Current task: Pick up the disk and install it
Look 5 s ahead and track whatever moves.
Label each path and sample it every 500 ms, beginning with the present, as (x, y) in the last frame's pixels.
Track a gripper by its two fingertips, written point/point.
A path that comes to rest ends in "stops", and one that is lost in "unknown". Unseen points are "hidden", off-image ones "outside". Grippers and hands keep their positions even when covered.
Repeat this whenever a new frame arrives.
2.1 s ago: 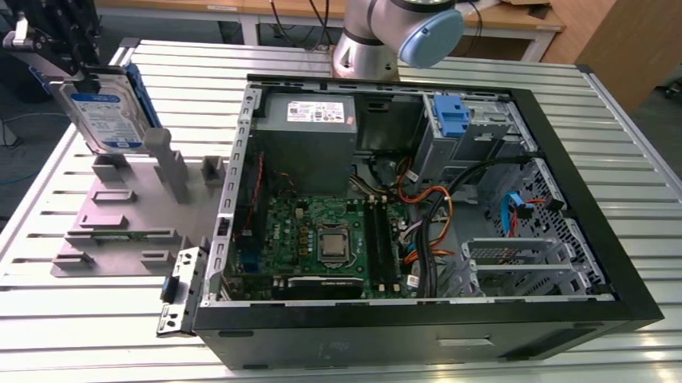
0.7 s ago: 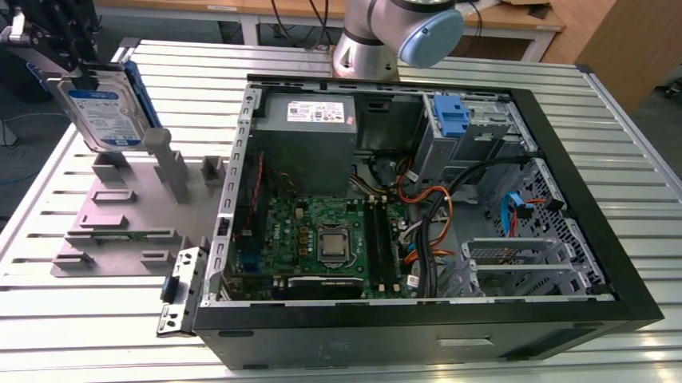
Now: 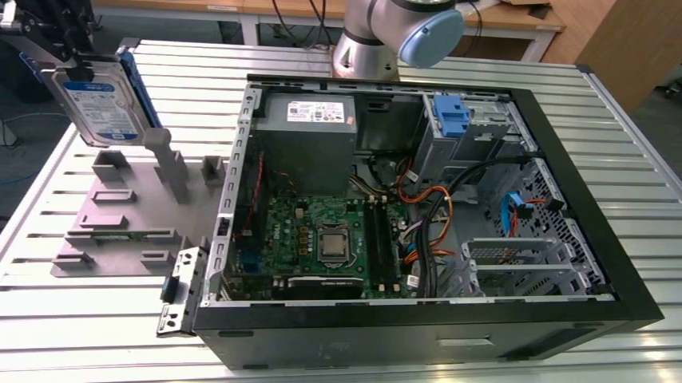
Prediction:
hard disk in blue caddy: (101, 99) (98, 93) (94, 86) (90, 77) (85, 68) (80, 58) (76, 50) (73, 41) (69, 34) (65, 26) (63, 19)
black robot gripper: (80, 79)/(85, 69) (75, 71)/(81, 62) (70, 63)/(76, 53) (64, 52)/(70, 43) (58, 41)/(64, 31) (52, 29)/(58, 20) (45, 17)/(52, 8) outside outside outside outside

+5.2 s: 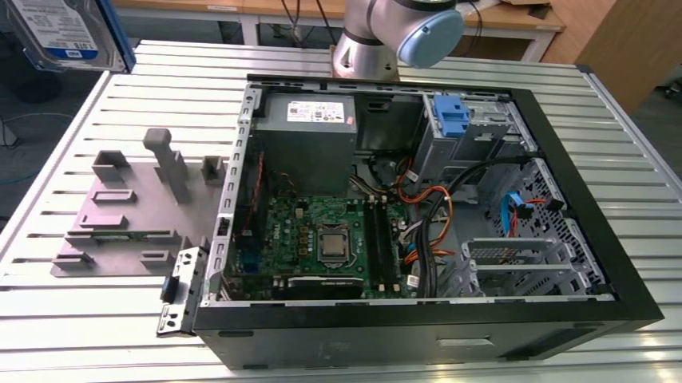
hard disk in blue caddy: (63, 17) (61, 14) (61, 12) (64, 12) (67, 12) (71, 12) (75, 12) (79, 12) stops

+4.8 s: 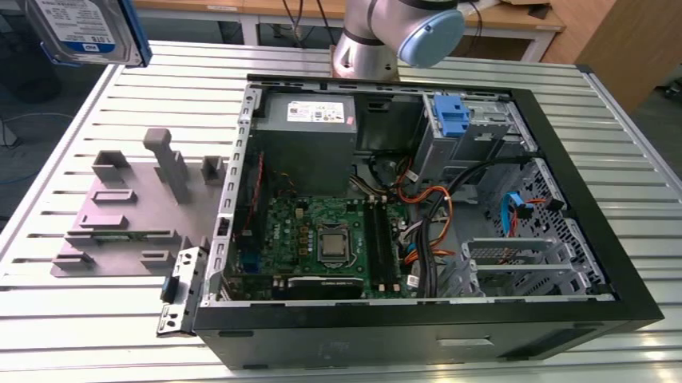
hard disk in blue caddy: (81, 12) (85, 12) (92, 12) (100, 12) (109, 12) (118, 12) (127, 13) (135, 13) (144, 13) (153, 13) (163, 13)

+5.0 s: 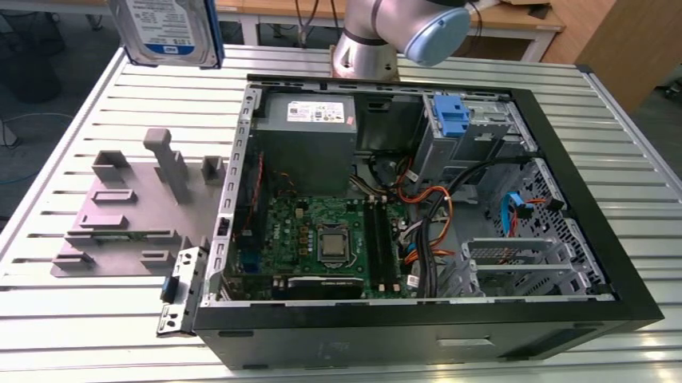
hard disk in blue caddy: (163, 13) (175, 14) (190, 14) (203, 14) (215, 15) (227, 15) (239, 15) (252, 15) (263, 16) (274, 16) (285, 17)

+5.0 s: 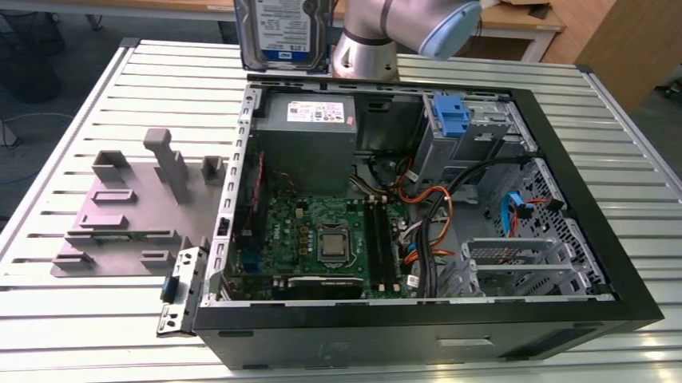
hard disk in blue caddy: (285, 17) (292, 19) (298, 21) (304, 25) (311, 28) (317, 30) (325, 33) (336, 36) (345, 38) (354, 40) (361, 44)

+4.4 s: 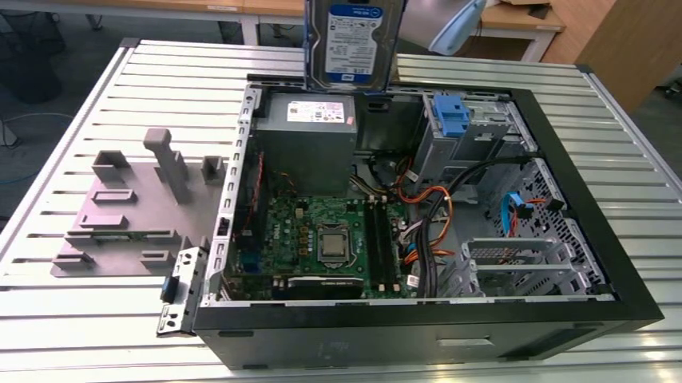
hard disk in blue caddy: (353, 39) (359, 44) (366, 48) (373, 52) (379, 56) (383, 61) (388, 66) (392, 70) (395, 75) (397, 79) (399, 82)
black robot gripper: outside outside outside outside (388, 18)/(387, 6) (393, 23)/(392, 11) (397, 29)/(396, 16) (402, 34)/(401, 20) (405, 39)/(404, 25) (408, 43)/(407, 29) (409, 45)/(408, 32)

